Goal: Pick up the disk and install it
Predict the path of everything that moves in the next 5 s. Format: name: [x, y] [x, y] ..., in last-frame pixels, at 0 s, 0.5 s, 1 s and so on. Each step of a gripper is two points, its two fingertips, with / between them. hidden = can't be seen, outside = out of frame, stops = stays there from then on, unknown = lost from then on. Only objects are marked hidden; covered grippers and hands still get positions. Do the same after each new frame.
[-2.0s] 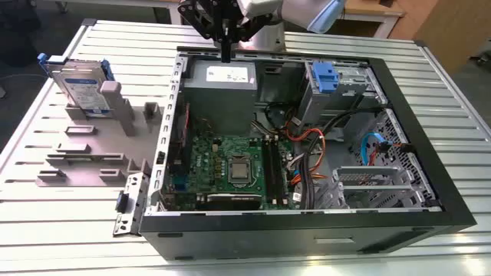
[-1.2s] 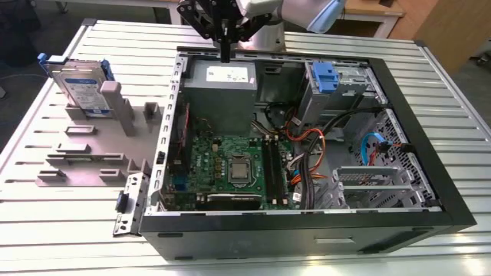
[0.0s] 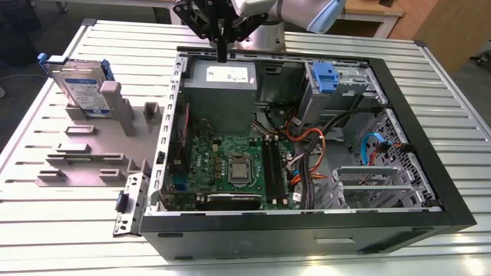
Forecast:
gripper: [224, 60]/[224, 60] [223, 60]/[223, 60] [223, 60]/[222, 60] [222, 61]/[222, 60] [221, 61]/[221, 61] [219, 61]/[219, 61] [219, 61]/[218, 61] [218, 61]/[217, 61] [215, 61]/[215, 61] stops

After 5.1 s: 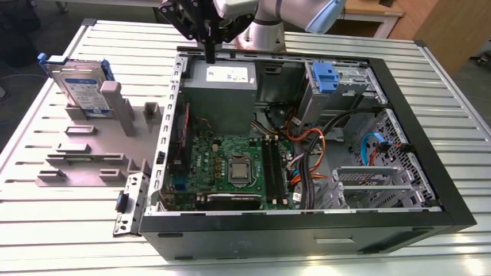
gripper: [213, 61]/[213, 61] [211, 61]/[211, 61] [209, 61]/[209, 61] [208, 61]/[208, 61] [207, 61]/[207, 61] [207, 61]/[207, 61] stops

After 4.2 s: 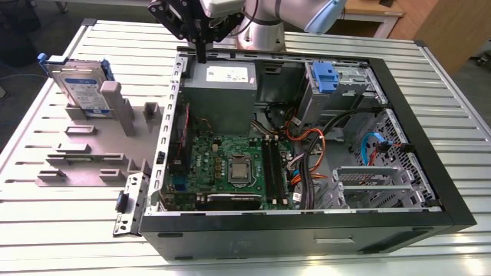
gripper: [205, 61]/[205, 61] [204, 61]/[204, 61] [203, 61]/[203, 61] [203, 61]/[203, 61] [201, 61]/[201, 61] [200, 61]/[200, 61] [198, 61]/[197, 61] [196, 61]/[196, 61] [196, 61]/[196, 61] [194, 61]/[194, 61] [190, 60]/[190, 60]

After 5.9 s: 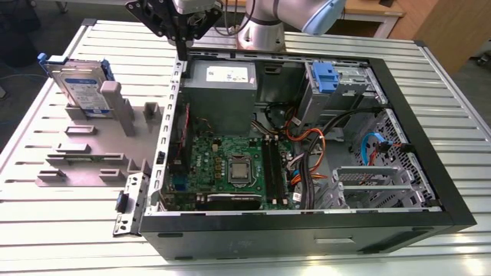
gripper: [187, 59]/[186, 59] [186, 58]/[185, 58] [184, 57]/[183, 57] [181, 57]/[181, 57] [180, 57]/[179, 57] [178, 57]/[178, 56] [178, 57]/[178, 57] [176, 56]/[176, 56] [173, 56]/[172, 56] [170, 56]/[169, 56] [166, 55]/[166, 55]

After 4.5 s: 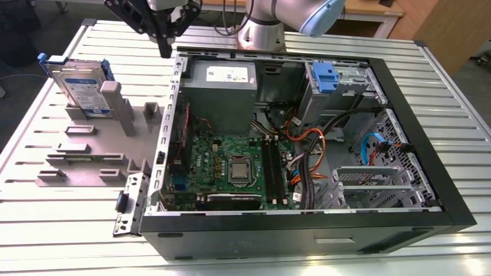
gripper: [170, 56]/[169, 56] [166, 55]/[166, 55] [162, 55]/[161, 55] [157, 55]/[157, 55] [154, 55]/[153, 55] [150, 55]/[150, 55] [147, 55]/[146, 55] [144, 55]/[143, 55] [141, 55]/[140, 55] [137, 55]/[137, 55] [133, 55]/[133, 55]

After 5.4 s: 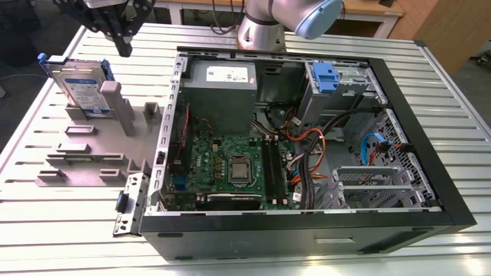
gripper: [130, 55]/[129, 55] [125, 55]/[124, 55] [120, 55]/[120, 54] [117, 54]/[116, 54] [116, 53]/[115, 53] [116, 53]/[115, 53] [116, 53]/[115, 53] [115, 53]/[115, 53] [114, 53]/[113, 53] stops

